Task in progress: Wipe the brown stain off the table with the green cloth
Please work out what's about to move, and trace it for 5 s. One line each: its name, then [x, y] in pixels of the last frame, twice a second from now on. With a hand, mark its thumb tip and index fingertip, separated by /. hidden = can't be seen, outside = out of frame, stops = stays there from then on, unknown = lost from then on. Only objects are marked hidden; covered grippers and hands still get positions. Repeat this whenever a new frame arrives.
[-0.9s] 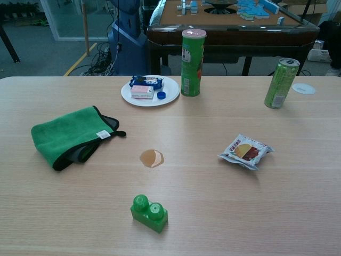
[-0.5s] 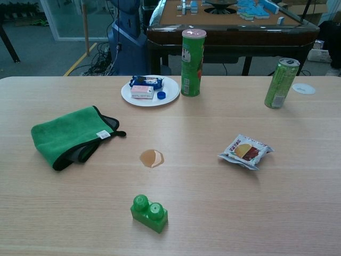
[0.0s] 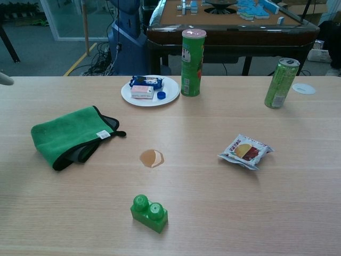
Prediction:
green cloth: [74, 137] [74, 137] [74, 137] [74, 138] [70, 142] [76, 141] [106, 154] [135, 159] [142, 158] [119, 142] [152, 155]
robot hand: [0, 132]/[13, 83] [34, 138]/[71, 94] [46, 145]/[83, 108] [56, 151]/[87, 123] [63, 152]/[76, 134] [79, 141]/[79, 125] [111, 157]/[114, 141] [140, 164]/[144, 146] [147, 163]/[151, 145] [121, 142]/[122, 126] [161, 158]/[163, 143]

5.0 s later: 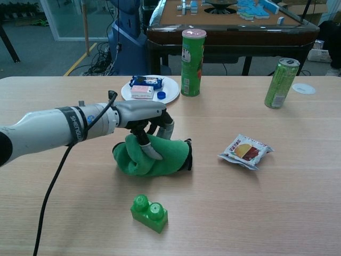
green cloth: [152, 155] [151, 159] [132, 143] [132, 143] [151, 156] [139, 149] [117, 127] [110, 115] [110, 125] [110, 129] [110, 129]
robot hand: [161, 158]/[163, 143] [157, 164]/[161, 146] [134, 145]/[136, 128] [137, 145]/[138, 129] [159, 161]/[161, 145] [141, 155]/[143, 137] [118, 127]/[120, 111] [108, 108]/[111, 90] [90, 107]/[99, 72] [37, 108]/[46, 59] outside

